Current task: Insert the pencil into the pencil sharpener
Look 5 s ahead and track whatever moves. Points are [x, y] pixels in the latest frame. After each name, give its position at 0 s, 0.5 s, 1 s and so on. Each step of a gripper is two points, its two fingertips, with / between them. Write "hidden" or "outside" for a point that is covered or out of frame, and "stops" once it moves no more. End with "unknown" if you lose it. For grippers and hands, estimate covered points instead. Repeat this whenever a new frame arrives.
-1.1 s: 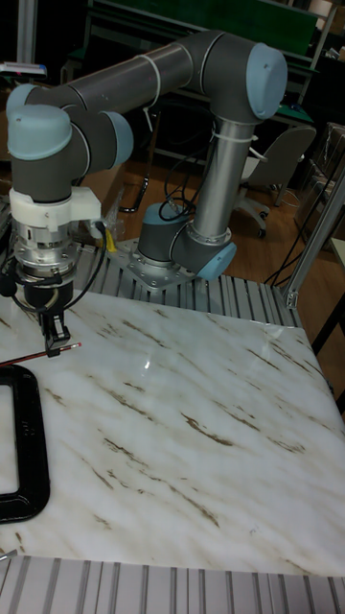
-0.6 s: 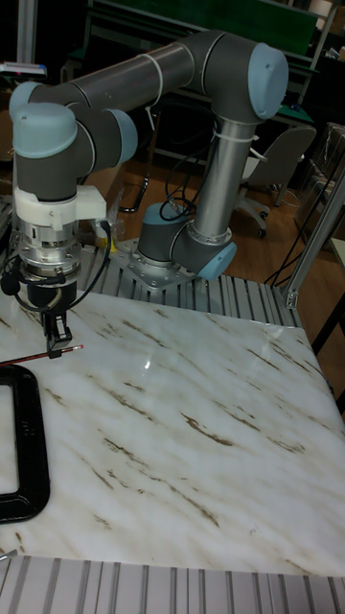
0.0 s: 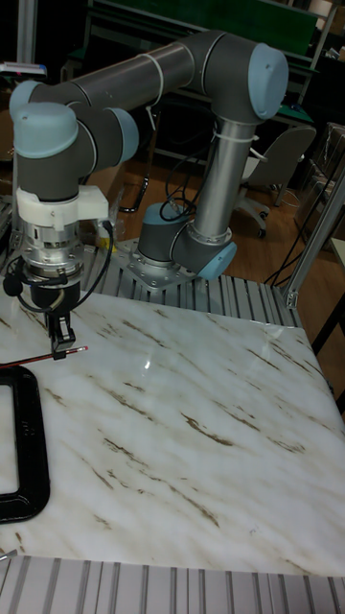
red and black pencil: [45, 357] [44, 358] [43, 359] [41, 360] [38, 360] [36, 361] [33, 363] [30, 364] [28, 365] [27, 366] [25, 367]
robot gripper: [60, 358]/[58, 353] [58, 359]/[57, 354] [56, 360]/[55, 355] [53, 361]/[52, 356] [50, 361]/[48, 357] [46, 362]/[45, 358] [41, 364]/[39, 359] [37, 366]/[35, 361] [33, 369]/[32, 364] [19, 373]/[17, 360] [4, 377]/[3, 357]

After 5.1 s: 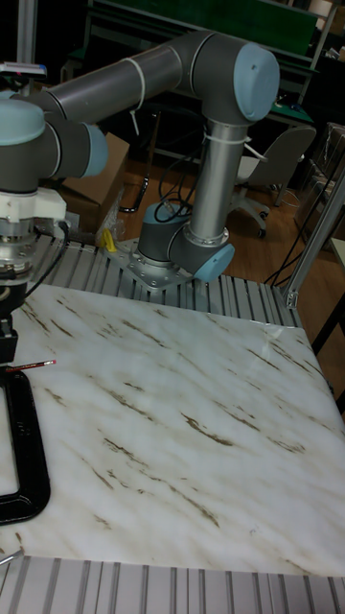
robot gripper: [1, 378]/[0, 356] [5, 360]/[11, 342] [8, 342]/[22, 328] [26, 334]/[42, 323] [66, 338]/[76, 333] [105, 343]/[109, 343] [110, 333]/[117, 333] [117, 321]/[126, 321] [134, 321]/[141, 321] [139, 322]/[144, 322] [136, 321]/[141, 322]

